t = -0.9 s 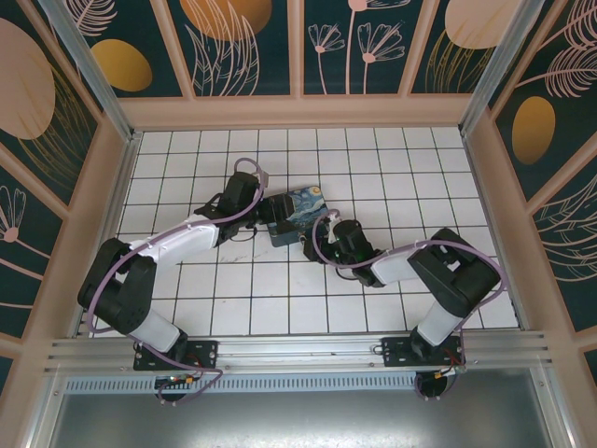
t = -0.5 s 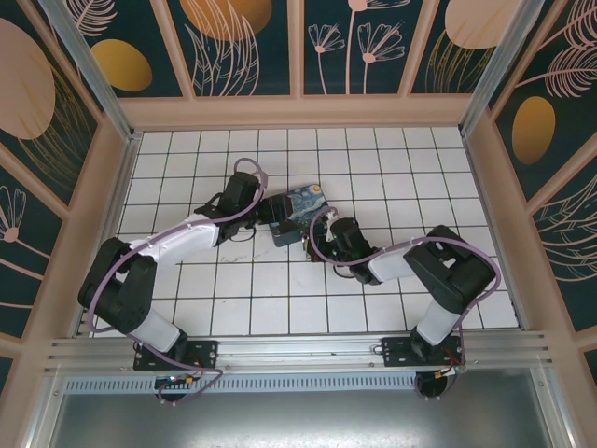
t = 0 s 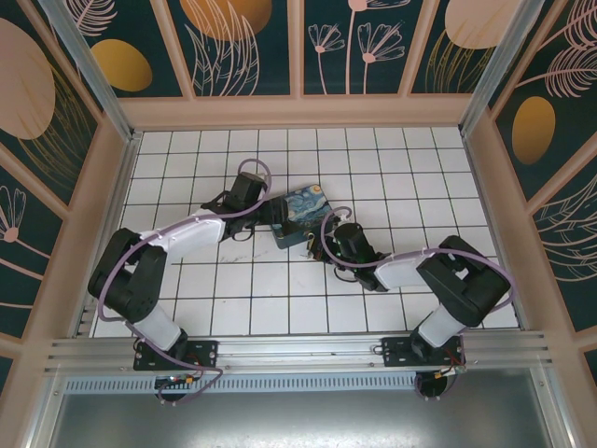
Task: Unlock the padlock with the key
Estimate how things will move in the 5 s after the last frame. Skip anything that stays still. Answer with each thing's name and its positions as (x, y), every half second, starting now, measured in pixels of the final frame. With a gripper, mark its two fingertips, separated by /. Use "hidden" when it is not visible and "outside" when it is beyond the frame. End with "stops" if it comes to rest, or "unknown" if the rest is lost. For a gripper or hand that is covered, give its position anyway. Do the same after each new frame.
Starry Night patterned tin box: (300, 216) (306, 214) (311, 209) (319, 203) (329, 208) (333, 212) (338, 212) stops
small blue padlock: (311, 243) (315, 243) (323, 234) (334, 224) (346, 232) (349, 236) (353, 236) (361, 230) (370, 227) (376, 253) (385, 264)
small silver key: (308, 254) (310, 253) (319, 242) (332, 230) (342, 238) (344, 242) (349, 242) (358, 236) (368, 233) (371, 256) (377, 267)
robot's left gripper: (259, 211)/(283, 209) (265, 214)/(288, 215) (275, 211)/(293, 212) (277, 207)/(295, 208) (278, 207)/(297, 209) (282, 213)/(304, 217) (301, 208)/(323, 214) (313, 203)/(331, 211) (311, 200)/(332, 210) (301, 203)/(328, 213) (253, 193)/(285, 194)
robot's right gripper: (313, 243)/(313, 243) (319, 242)/(319, 242) (332, 229)/(332, 229) (338, 217)/(338, 217) (350, 224)/(350, 224) (354, 232)/(354, 232) (355, 233)/(355, 233) (374, 219)/(374, 219) (377, 221)/(377, 221) (382, 249)/(382, 249) (387, 240)/(402, 264)

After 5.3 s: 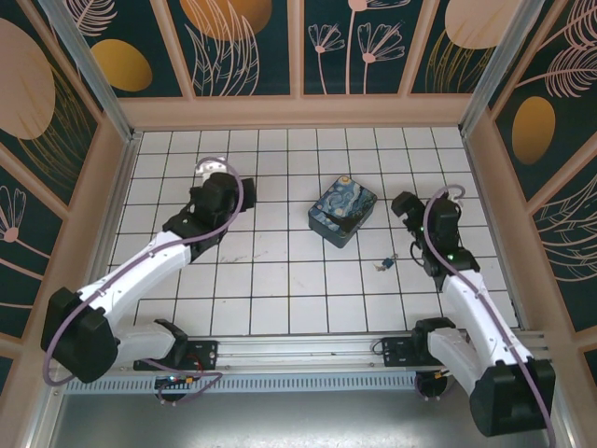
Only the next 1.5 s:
robot's left gripper: (210, 187)/(244, 182) (164, 197)/(199, 188) (158, 208)/(192, 202) (160, 204)/(194, 199)
robot's right gripper: (403, 200)/(424, 222) (406, 199)/(436, 210) (412, 184)/(443, 193) (402, 209)/(430, 213)

